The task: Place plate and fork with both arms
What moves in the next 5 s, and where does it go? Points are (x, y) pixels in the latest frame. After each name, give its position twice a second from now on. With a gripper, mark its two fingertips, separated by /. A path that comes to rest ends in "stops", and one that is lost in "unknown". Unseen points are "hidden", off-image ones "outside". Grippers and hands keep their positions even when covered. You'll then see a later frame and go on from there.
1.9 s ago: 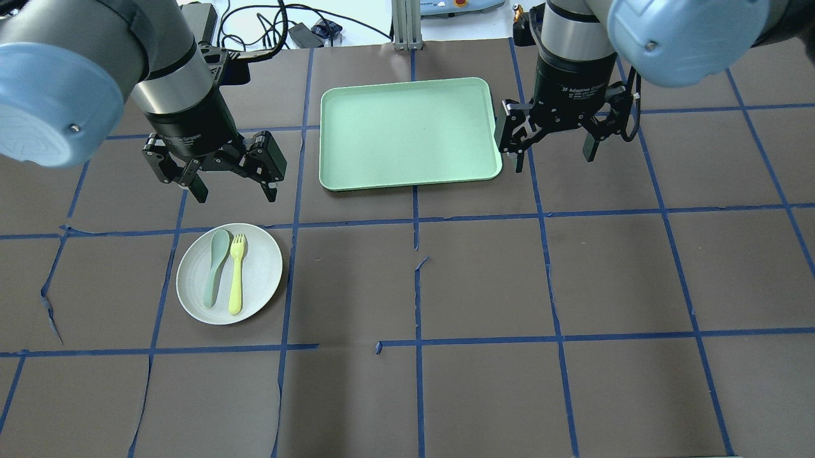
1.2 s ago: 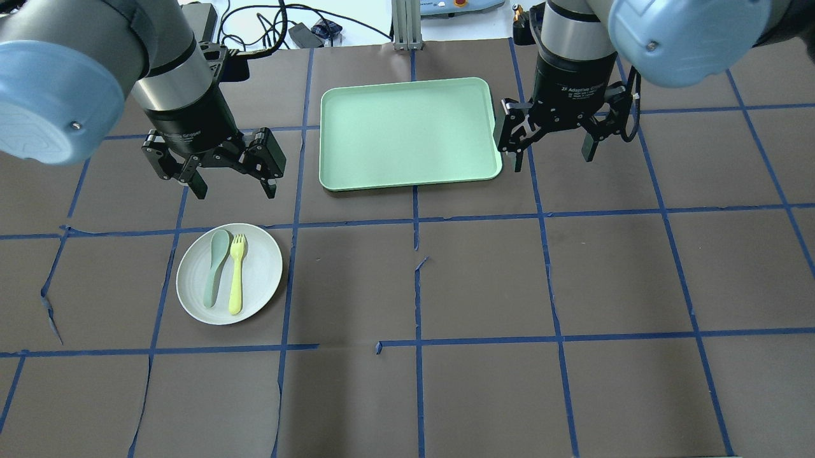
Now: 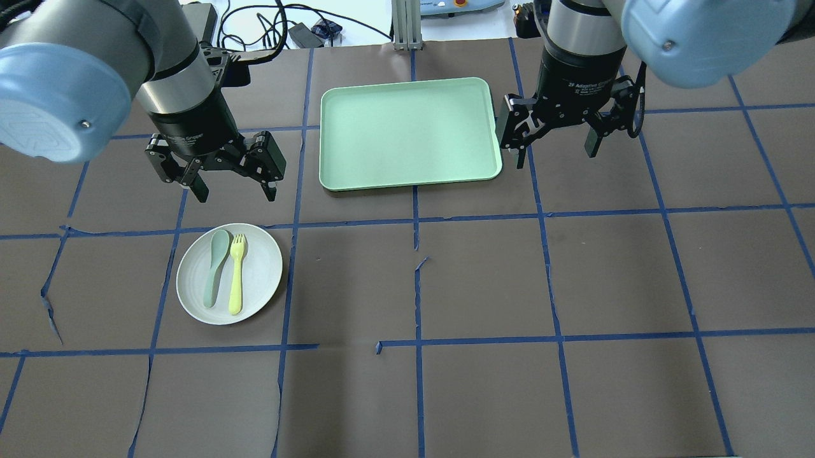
white round plate: (229, 274) (229, 274) (229, 274) (229, 274) (229, 274) (229, 273) (223, 265) (232, 217) (284, 167) (368, 115) (393, 116)
yellow fork: (237, 274) (237, 274) (237, 274) (237, 274) (237, 274) (237, 273) (231, 266) (242, 220) (294, 170) (375, 119) (399, 120)
pale green spoon: (215, 266) (215, 266) (215, 266) (215, 266) (215, 266) (215, 265) (212, 255) (229, 210) (279, 163) (352, 116) (378, 116)
robot's left gripper: (210, 199)/(272, 197) (206, 194)/(267, 192) (159, 209)/(214, 203) (133, 253)/(175, 249) (163, 283)/(193, 278) (178, 288)/(198, 285) (179, 273)/(183, 272) (172, 232)/(174, 231) (243, 180)/(245, 179) (329, 137)/(330, 136) (361, 131)/(362, 130)
robot's right gripper: (521, 163)/(586, 153) (523, 162)/(588, 153) (521, 168)/(584, 159) (519, 173)/(581, 163) (520, 174)/(582, 165) (520, 181)/(581, 171) (521, 182)/(581, 172) (521, 181)/(581, 171) (521, 181)/(581, 171) (530, 177)/(590, 167) (532, 175)/(592, 165)

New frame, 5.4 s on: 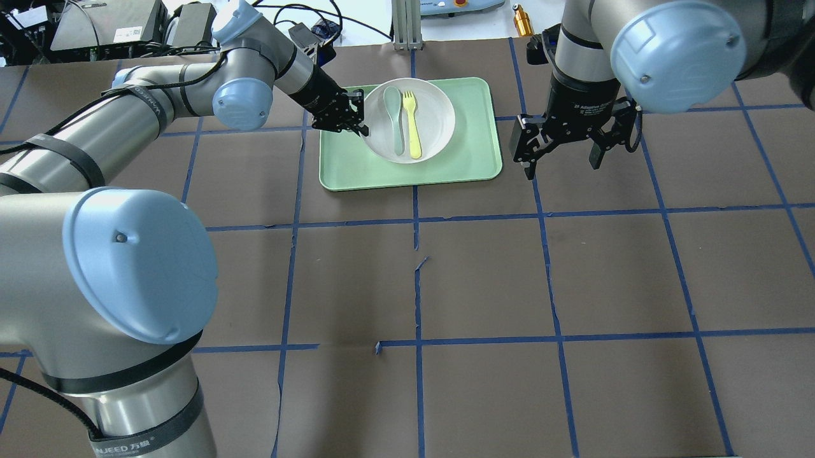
white round plate: (407, 121) (410, 129) (413, 137) stops
yellow fork: (413, 125) (416, 133) (419, 141) (419, 141) (419, 141) (419, 141) (419, 141) (419, 141) (423, 140) (429, 135) (434, 118)
pale green spoon: (395, 120) (398, 128) (401, 135) stops
robot's left gripper: (370, 141)/(372, 140) (372, 149)/(374, 148) (342, 135)/(374, 125) (265, 146)/(306, 144) (248, 159)/(289, 159) (249, 162)/(290, 162) (253, 169)/(294, 169) stops
robot's right gripper: (532, 174)/(591, 165) (530, 173)/(589, 164) (516, 133)/(572, 125) (474, 109)/(511, 104) (439, 122)/(466, 119) (423, 136)/(449, 134) (414, 148)/(440, 147) (415, 154)/(440, 152) (418, 155)/(439, 154) (428, 152)/(434, 152) (433, 133)/(439, 133)

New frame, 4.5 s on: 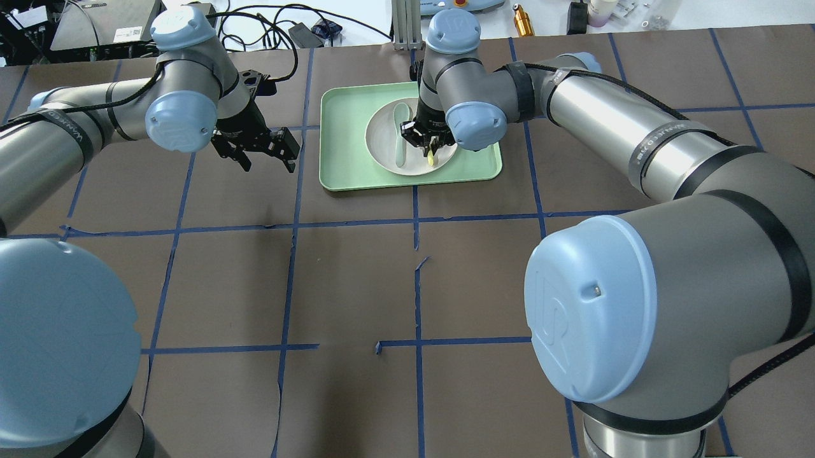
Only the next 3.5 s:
yellow fork: (429, 135) (436, 117) (461, 109) (475, 118) (479, 132) stops
robot's left gripper: (251, 170)/(292, 170) (251, 169)/(291, 170) (252, 170)/(293, 170) (254, 170)/(295, 170) (255, 169)/(296, 169) (249, 161)/(292, 161) (215, 156)/(266, 156) (198, 163)/(257, 165)
robot's right gripper: (429, 151)/(434, 151) (434, 132)/(440, 132) (466, 120)/(472, 120) (478, 136)/(483, 135) (476, 149)/(482, 149) (466, 135)/(504, 128) (501, 136)/(555, 129) (519, 152)/(584, 146)

